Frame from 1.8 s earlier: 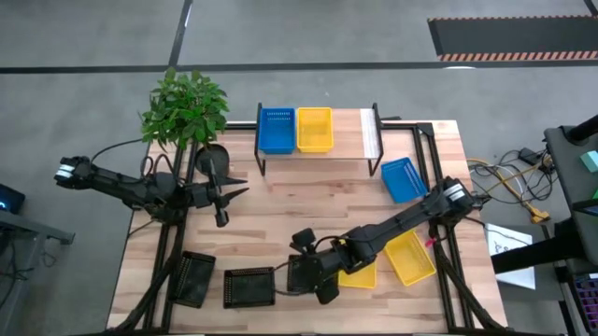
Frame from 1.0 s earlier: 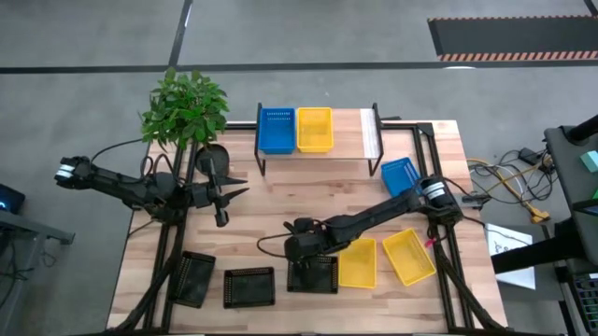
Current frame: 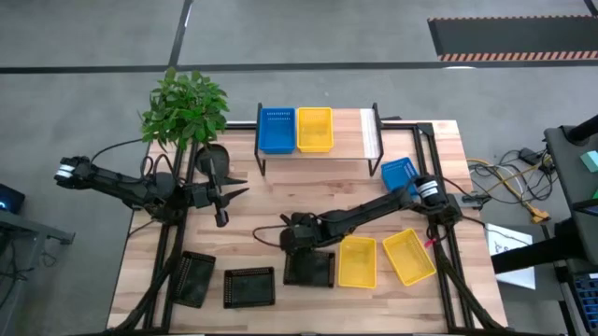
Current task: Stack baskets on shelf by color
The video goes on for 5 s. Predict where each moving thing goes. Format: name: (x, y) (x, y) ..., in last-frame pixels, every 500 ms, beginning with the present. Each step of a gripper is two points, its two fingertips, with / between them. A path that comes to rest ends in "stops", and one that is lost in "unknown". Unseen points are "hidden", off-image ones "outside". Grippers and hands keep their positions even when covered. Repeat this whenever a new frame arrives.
black basket: (309, 268) (306, 238) (306, 236) (306, 236) (306, 236) (306, 236) (309, 230) (315, 196) (321, 163) (339, 140) (355, 125)
robot's right gripper: (289, 248)/(289, 247) (293, 214)/(293, 214) (295, 214)/(298, 207) (321, 247)/(316, 239) (325, 252)/(321, 245) (327, 252)/(323, 248) (320, 251)/(320, 251) (312, 237)/(312, 237) (322, 192)/(322, 192) (334, 152)/(334, 152) (355, 146)/(355, 146)

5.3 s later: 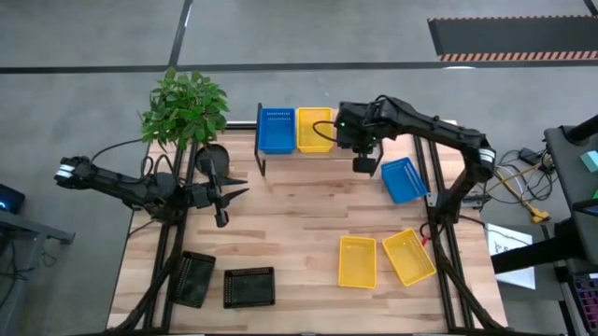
yellow basket: (357, 261) (357, 261) (357, 261) (357, 261) (357, 261) (357, 261) (357, 261) (356, 260) (355, 259) (354, 257) (346, 227)
robot's left gripper: (248, 183)/(249, 188) (247, 183)/(248, 188) (247, 183)/(248, 188) (247, 183)/(248, 188) (247, 183)/(248, 188) (247, 183)/(248, 188) (247, 183)/(248, 187) (248, 183)/(249, 188) (248, 183)/(249, 188) (270, 211)/(270, 215) (263, 247)/(263, 247)
robot's right gripper: (355, 147)/(355, 146) (353, 149)/(353, 149) (352, 150)/(352, 149) (353, 152)/(354, 146) (345, 169)/(346, 163) (341, 218)/(342, 212) (345, 262)/(346, 251) (352, 293)/(353, 282) (352, 293)/(352, 284) (351, 285)/(351, 285) (345, 256)/(345, 255)

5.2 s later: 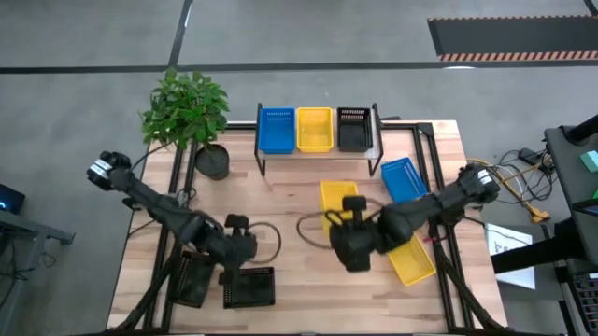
yellow basket: (340, 208) (328, 159) (317, 126) (315, 121) (316, 122) (315, 124) (317, 127) stops
robot's left gripper: (250, 258)/(250, 258) (242, 277)/(242, 277) (242, 275)/(242, 275) (242, 275)/(242, 275) (242, 274)/(242, 274) (242, 274)/(242, 274) (242, 274)/(242, 274) (242, 274)/(242, 274) (241, 273)/(241, 273) (244, 272)/(244, 272) (228, 309)/(228, 309)
robot's right gripper: (339, 232)/(339, 232) (326, 184)/(326, 184) (311, 150)/(311, 150) (314, 141)/(314, 141) (313, 143)/(313, 143) (312, 143)/(312, 139) (312, 141)/(313, 136) (299, 132)/(299, 132) (302, 140)/(302, 140) (329, 154)/(329, 154) (331, 195)/(331, 195)

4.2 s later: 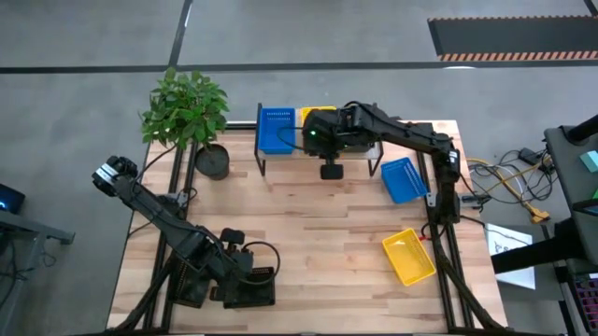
black basket: (249, 287) (249, 287) (249, 287) (249, 287) (249, 287) (255, 280) (282, 254) (306, 212) (308, 207) (310, 206) (313, 206)
robot's left gripper: (241, 273)/(241, 273) (244, 283)/(244, 283) (219, 309)/(217, 311) (228, 286)/(218, 294) (233, 286)/(222, 292) (234, 288)/(233, 288) (266, 270)/(266, 270) (293, 235)/(293, 235) (299, 230)/(299, 230) stops
robot's right gripper: (320, 150)/(320, 150) (326, 167)/(326, 167) (341, 211)/(341, 211) (358, 239)/(358, 239) (360, 241)/(360, 241) (363, 248)/(363, 248) (362, 252)/(362, 252) (365, 235)/(365, 233) (336, 230)/(336, 216) (312, 237)/(309, 224) (311, 236)/(308, 223)

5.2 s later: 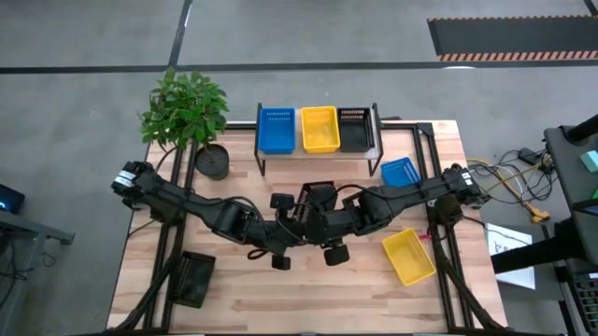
black basket: (314, 206) (311, 198) (309, 191) (321, 161) (340, 132) (351, 128) stops
robot's left gripper: (305, 230)/(305, 230) (307, 231)/(307, 231) (301, 227)/(299, 236) (291, 224)/(289, 233) (289, 223)/(287, 232) (288, 223)/(287, 232) (288, 223)/(287, 232) (288, 223)/(287, 232) (288, 224)/(287, 233) (285, 227)/(284, 236) (255, 259)/(257, 265)
robot's right gripper: (312, 234)/(310, 221) (313, 230)/(313, 230) (318, 226)/(318, 226) (332, 184)/(332, 184) (356, 142)/(356, 142) (362, 144)/(362, 144) (355, 142)/(355, 142) (356, 145)/(356, 144) (359, 142)/(360, 136) (350, 164)/(350, 161) (348, 201)/(347, 199)

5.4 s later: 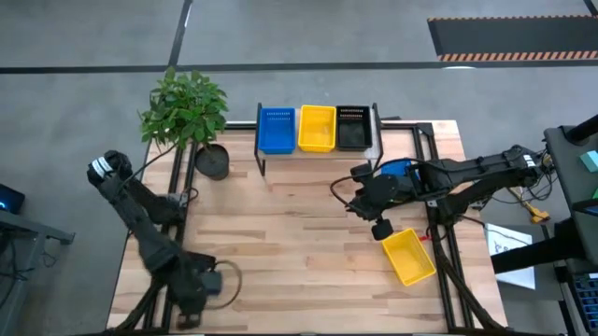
black basket: (192, 279) (192, 279) (193, 276) (237, 250) (280, 230) (290, 221) (291, 218) (291, 218) (291, 216) (296, 200) (318, 152)
robot's left gripper: (200, 307)/(199, 315) (188, 304)/(187, 312) (195, 303)/(195, 304) (247, 270)/(247, 270) (284, 245)/(284, 245) (291, 236)/(291, 236) (297, 235)/(297, 235) (298, 235)/(298, 235) (297, 229)/(295, 239) (285, 227)/(282, 238) (282, 225)/(279, 237)
robot's right gripper: (345, 210)/(345, 208) (345, 211)/(345, 210) (345, 212)/(345, 211) (331, 219)/(330, 214) (312, 238)/(307, 225) (297, 238)/(292, 225) (301, 236)/(297, 225) (301, 233)/(300, 232) (306, 232)/(306, 232) (312, 219)/(312, 219) (342, 164)/(342, 164)

